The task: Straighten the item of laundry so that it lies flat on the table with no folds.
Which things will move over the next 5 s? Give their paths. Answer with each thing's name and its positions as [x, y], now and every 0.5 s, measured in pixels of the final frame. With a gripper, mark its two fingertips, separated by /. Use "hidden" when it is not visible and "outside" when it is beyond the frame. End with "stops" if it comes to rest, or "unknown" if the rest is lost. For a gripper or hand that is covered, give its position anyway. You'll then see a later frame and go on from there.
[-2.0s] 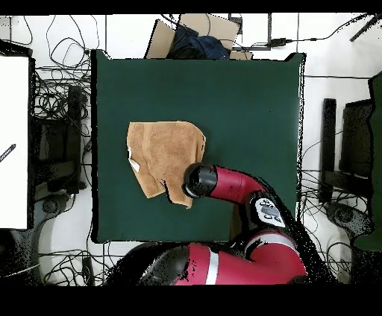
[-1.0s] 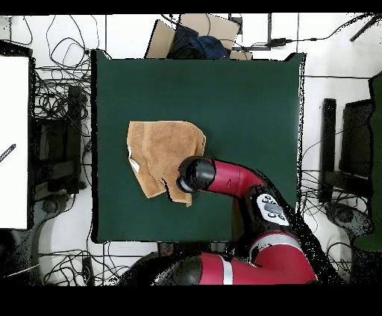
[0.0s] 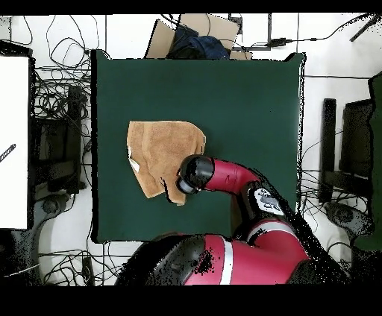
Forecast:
gripper: [185, 178]/[194, 184] [185, 180]/[194, 186] [188, 189]/[198, 196] [197, 186]/[207, 193] [197, 185]/[206, 192] [198, 182]/[207, 189] [204, 166]/[213, 172] [202, 157]/[211, 162] [202, 157]/[211, 162] [203, 160]/[213, 165] [207, 164]/[216, 170]

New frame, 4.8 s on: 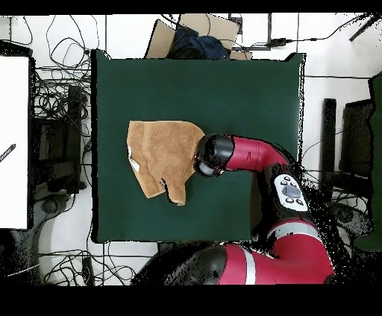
tan towel: [166, 159] [166, 159] [166, 159] [166, 159] [166, 159] [166, 159] [166, 159] [168, 159] [177, 160] [189, 161] [191, 162]
gripper: [206, 163]/[215, 169] [207, 162]/[217, 168] [200, 153]/[210, 159] [195, 152]/[205, 157] [195, 160]/[204, 165] [196, 163]/[200, 165] [197, 164]/[197, 164] [199, 163]/[199, 163] [216, 163]/[216, 163] [235, 167]/[235, 167] [229, 166]/[229, 166]

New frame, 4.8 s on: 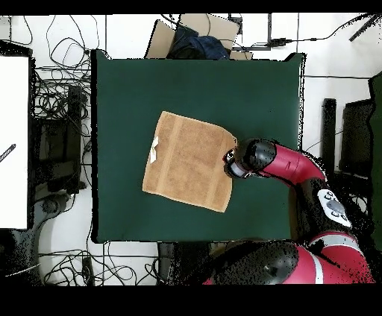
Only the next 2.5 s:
gripper: [232, 168]/[232, 168] [223, 162]/[231, 168] [222, 162]/[231, 169] [220, 161]/[229, 168] [216, 161]/[226, 169] [209, 165]/[219, 172]

